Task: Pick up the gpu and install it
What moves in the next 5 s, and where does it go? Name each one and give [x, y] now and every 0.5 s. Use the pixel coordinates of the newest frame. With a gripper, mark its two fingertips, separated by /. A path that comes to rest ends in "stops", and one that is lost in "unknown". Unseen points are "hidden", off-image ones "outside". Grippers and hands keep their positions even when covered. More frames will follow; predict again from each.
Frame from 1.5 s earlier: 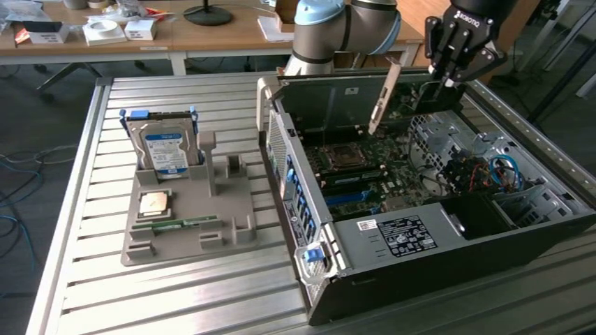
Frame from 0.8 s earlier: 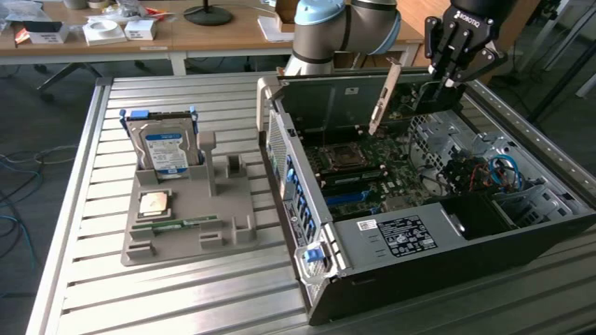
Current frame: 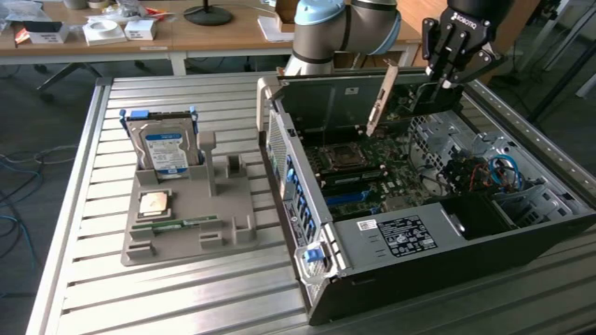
green graphics card with black cooler: [414, 99] [413, 99] [411, 100] [410, 100] [408, 101] [405, 101] [402, 102] [399, 102] [396, 102] [393, 102] [391, 103]
gripper: [429, 91]/[436, 97] [426, 92]/[433, 98] [425, 93]/[432, 99] [425, 93]/[432, 99] [424, 93]/[431, 99] [420, 94]/[427, 99] [415, 95]/[422, 100] [409, 95]/[416, 101] stops

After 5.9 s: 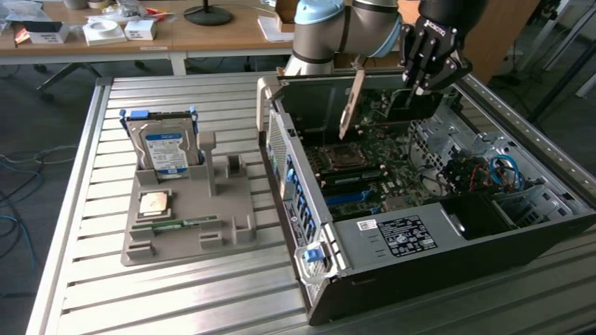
green graphics card with black cooler: [391, 104] [390, 108] [388, 112] [387, 116] [386, 118] [386, 118] [385, 120] [384, 122] stops
gripper: [406, 98]/[411, 104] [404, 102]/[410, 108] [403, 106]/[408, 112] [401, 110]/[406, 116] [400, 112]/[405, 118] [400, 112]/[405, 118] [400, 113]/[405, 119] [398, 116]/[403, 122] stops

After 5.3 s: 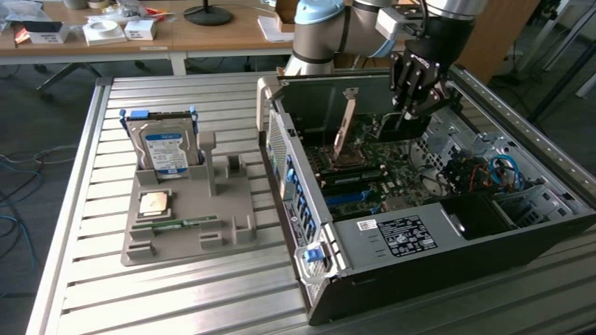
green graphics card with black cooler: [382, 127] [382, 128] [381, 130] [380, 133] [379, 135] [378, 136] stops
gripper: [396, 121]/[402, 127] [396, 122]/[401, 128] [395, 124]/[400, 130] [394, 127]/[399, 133] [393, 129]/[398, 135] stops

